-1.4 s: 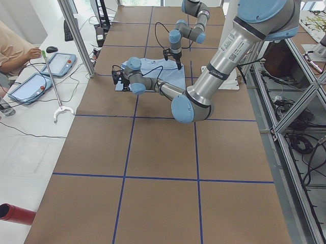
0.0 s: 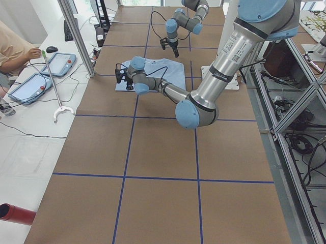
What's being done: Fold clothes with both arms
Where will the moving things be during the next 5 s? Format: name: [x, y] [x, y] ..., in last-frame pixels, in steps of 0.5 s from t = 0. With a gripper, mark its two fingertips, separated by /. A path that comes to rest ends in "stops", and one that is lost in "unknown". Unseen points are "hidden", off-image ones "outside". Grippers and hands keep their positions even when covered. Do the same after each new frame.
robot's left gripper: [127, 88]/[126, 81] [130, 85]/[128, 78] [133, 86]/[131, 78] [132, 85]/[131, 77] stops
robot's right gripper: [177, 57]/[174, 49] [174, 64]/[177, 56] [175, 67]/[181, 62] [174, 66]/[180, 63] [175, 65]/[182, 62] [176, 65]/[183, 62] [175, 63]/[181, 62] [174, 62]/[181, 61] [177, 64]/[184, 63] stops

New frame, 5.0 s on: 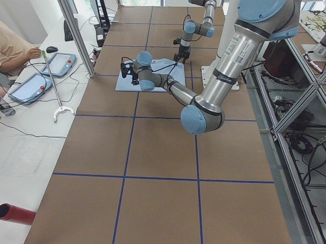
light blue shirt: [151, 75] [151, 75] [151, 75] [151, 75] [151, 75] [151, 75] [151, 75] [151, 75] [154, 75] [158, 74] [159, 74]
robot's left gripper: [133, 83]/[131, 74] [133, 83]/[131, 74] [133, 82]/[132, 74] [154, 84]/[151, 76] [178, 89]/[174, 82] [182, 91]/[178, 85] [186, 94]/[182, 88] [186, 91]/[184, 88] [186, 89]/[186, 89] [193, 82]/[192, 82] [200, 68]/[200, 68]
robot's right gripper: [176, 65]/[183, 64] [179, 65]/[181, 65] [179, 64]/[180, 64] [179, 63]/[180, 62] [179, 63]/[180, 63] [179, 63]/[180, 63] [179, 63]/[180, 63] [179, 63]/[180, 63] [179, 63]/[180, 63] [182, 58]/[182, 58] [187, 48]/[187, 48]

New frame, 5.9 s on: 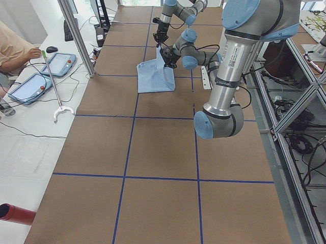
robot's left gripper: [165, 66]/[165, 66] [151, 74]/[151, 74] [133, 83]/[133, 82] [122, 86]/[120, 77] [121, 96]/[123, 83] [104, 125]/[113, 113] [112, 154]/[122, 139] [138, 162]/[145, 146] [140, 159]/[148, 142] [133, 158]/[142, 141] [128, 159]/[137, 142]
robot's right gripper: [158, 48]/[158, 48] [148, 54]/[149, 54] [138, 60]/[139, 60] [126, 52]/[132, 50] [127, 33]/[133, 30] [139, 8]/[141, 4] [156, 3]/outside [163, 6]/[163, 2] [164, 8]/[163, 4] stops

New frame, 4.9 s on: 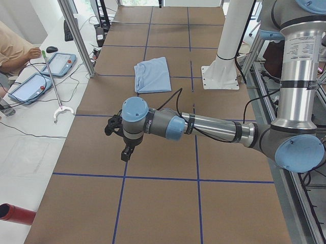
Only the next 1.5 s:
robot's left gripper: [128, 158]/[137, 142] [132, 165]/[140, 149] [145, 174]/[151, 156] [150, 171]/[154, 153]

